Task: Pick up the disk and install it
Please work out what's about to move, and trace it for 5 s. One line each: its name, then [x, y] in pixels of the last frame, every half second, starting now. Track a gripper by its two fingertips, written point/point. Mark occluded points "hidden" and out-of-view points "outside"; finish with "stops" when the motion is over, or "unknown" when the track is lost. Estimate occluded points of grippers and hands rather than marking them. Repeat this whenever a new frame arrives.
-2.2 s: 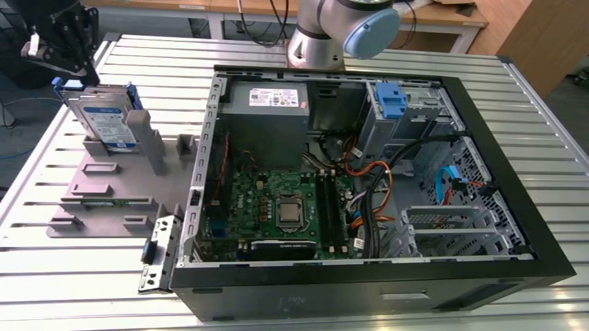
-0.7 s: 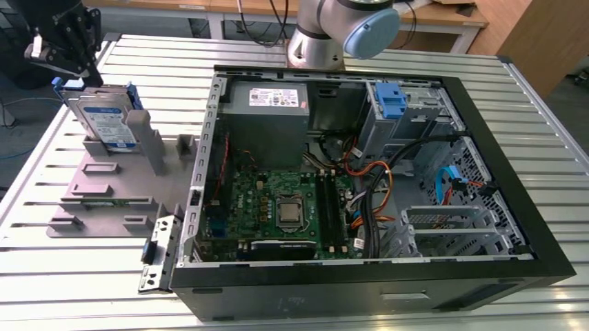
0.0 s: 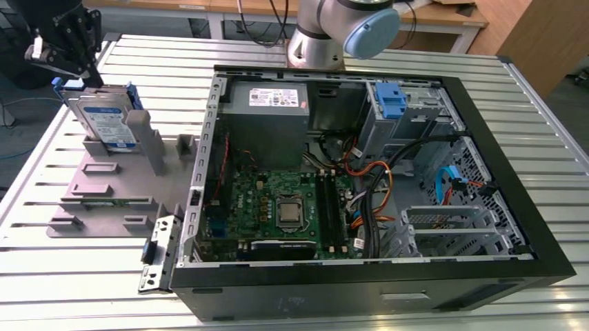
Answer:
black robot gripper: [97, 87]/[99, 84] [97, 87]/[100, 84] [98, 87]/[100, 84] [98, 87]/[100, 84] [98, 87]/[100, 84] [97, 86]/[100, 83] [96, 87]/[101, 82] [94, 88]/[101, 81] [91, 91]/[103, 77] [86, 94]/[105, 73] [86, 95]/[105, 72]

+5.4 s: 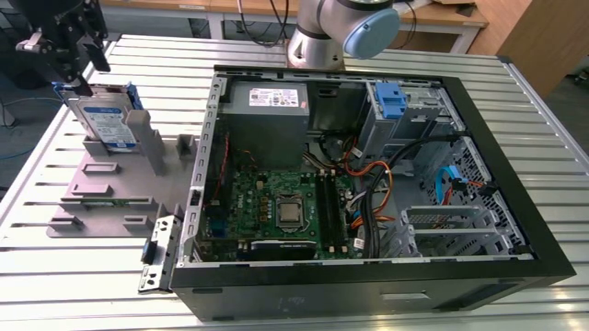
black robot gripper: [87, 96]/[105, 72] [88, 98]/[105, 74] [90, 101]/[105, 76] [92, 105]/[105, 80] [94, 108]/[105, 85] [96, 111]/[106, 88] [97, 111]/[107, 88] [97, 111]/[107, 88] [97, 111]/[107, 88] [97, 109]/[105, 92] [98, 109]/[105, 94]

